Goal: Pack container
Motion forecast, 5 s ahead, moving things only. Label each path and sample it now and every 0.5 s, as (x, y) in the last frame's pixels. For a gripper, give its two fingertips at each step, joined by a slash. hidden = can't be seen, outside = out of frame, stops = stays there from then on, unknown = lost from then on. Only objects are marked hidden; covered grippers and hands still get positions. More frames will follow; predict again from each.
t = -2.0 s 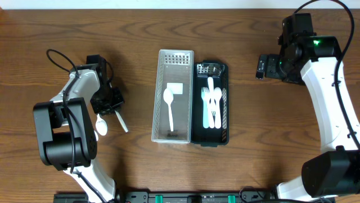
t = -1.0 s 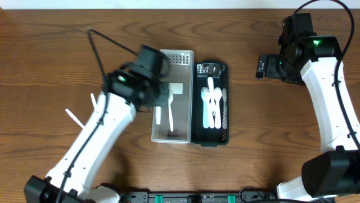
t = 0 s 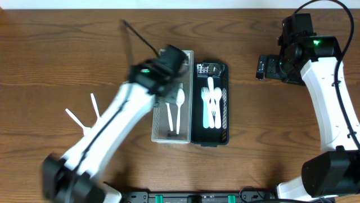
white plastic spoon: (99, 114) (99, 114) (99, 114) (99, 114) (99, 114) (99, 114) (100, 114) (101, 112) (102, 113) (102, 113) (114, 108)
robot's left gripper: (153, 89)/(168, 91) (67, 90)/(93, 75) (83, 110)/(105, 96) (85, 113)/(107, 99) (91, 123)/(110, 111) (95, 126)/(111, 116) (98, 125)/(109, 117) (101, 122)/(107, 118) (100, 119)/(106, 115) (101, 115)/(103, 114) (102, 116)/(102, 115)

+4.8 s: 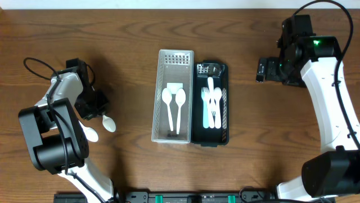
white plastic spoon: (102, 113) (132, 101) (161, 94) (168, 104) (171, 107) stops
white plastic spoon: (82, 125) (82, 125) (82, 125) (82, 125) (82, 125) (82, 125) (82, 125) (82, 125) (83, 124) (84, 123) (120, 103)
robot's left gripper: (102, 115)/(102, 114) (117, 87)/(118, 87) (163, 91)/(164, 91) (163, 100)/(173, 101) (112, 91)/(132, 88) (58, 121)/(76, 105) (74, 133)/(89, 118) (78, 131)/(89, 118) (83, 126)/(86, 123) (84, 125)/(85, 124) (102, 97)/(102, 97)

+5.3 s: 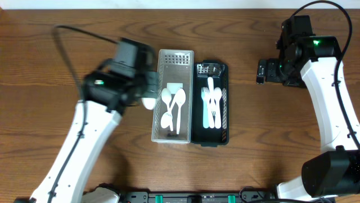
white plastic spoon: (142, 91) (176, 102) (176, 110) (175, 114) stops
robot's left gripper: (148, 82)/(148, 82) (174, 101)/(175, 101) (156, 90)/(181, 96) (86, 60)/(116, 53) (80, 75)/(113, 68) (75, 129)/(110, 122) (77, 146)/(110, 139) stops
robot's right gripper: (260, 78)/(291, 82) (260, 78)/(291, 82) (260, 71)/(290, 74) (259, 30)/(289, 34) (276, 42)/(310, 49) (277, 112)/(310, 124) (280, 122)/(311, 136) (280, 122)/(311, 136) (280, 114)/(312, 125) (263, 107)/(295, 108) (254, 115)/(285, 111)

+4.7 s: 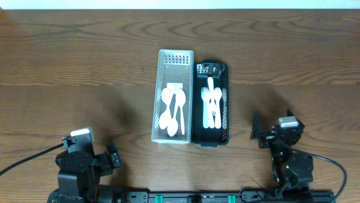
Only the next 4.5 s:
robot's left gripper: (77, 146)/(110, 140) (77, 146)/(110, 140) (77, 146)/(110, 140) (77, 146)/(110, 140) (72, 147)/(106, 138) (85, 113)/(119, 113) (101, 112)/(131, 116) stops

